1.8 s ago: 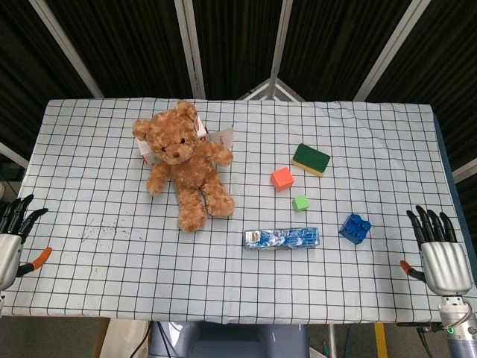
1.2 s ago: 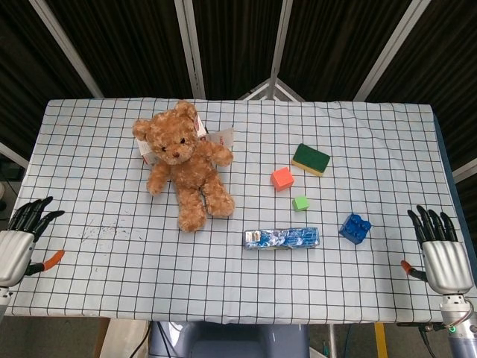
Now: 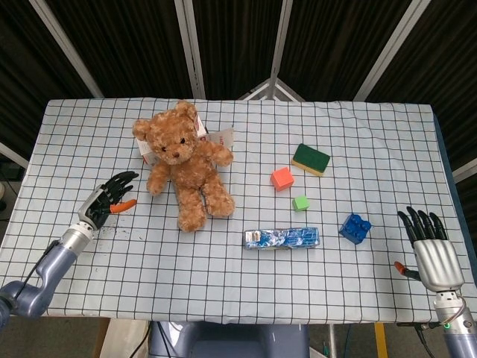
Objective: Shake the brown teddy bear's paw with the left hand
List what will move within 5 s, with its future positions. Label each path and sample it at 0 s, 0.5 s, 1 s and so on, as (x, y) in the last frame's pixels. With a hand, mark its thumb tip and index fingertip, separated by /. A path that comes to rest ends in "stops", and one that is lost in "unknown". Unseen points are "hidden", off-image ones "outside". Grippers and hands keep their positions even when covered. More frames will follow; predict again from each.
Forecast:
left robot hand: (136, 201)/(139, 175) (139, 192)/(141, 174) (148, 190)/(148, 176) (153, 191)/(150, 175) (153, 191)/(147, 174) (154, 190)/(148, 175) (156, 189)/(149, 175) (158, 189)/(151, 176) (157, 187)/(152, 177) (155, 184)/(150, 177) (152, 182)/(148, 176)

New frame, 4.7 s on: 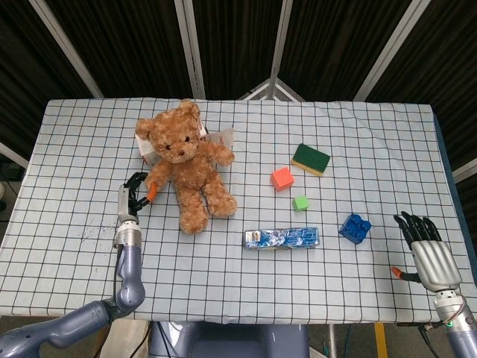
brown teddy bear: (188, 164) (187, 165) (188, 166) (185, 167) (186, 167) (184, 168) (185, 167) (183, 168) (185, 167) (181, 168) (178, 169)
left robot hand: (154, 183)/(149, 176) (151, 182)/(147, 175) (153, 181)/(149, 174) (150, 183)/(147, 175) (150, 182)/(147, 174) (149, 182)/(146, 175) (150, 182)/(147, 174) (149, 184)/(146, 176) (155, 184)/(144, 166) (133, 194)/(118, 169) (93, 211)/(79, 183)
right robot hand: (392, 268)/(394, 216) (392, 268)/(394, 217) (392, 268)/(394, 217) (392, 269)/(393, 218) (391, 270)/(392, 219) (390, 271)/(391, 219) stops

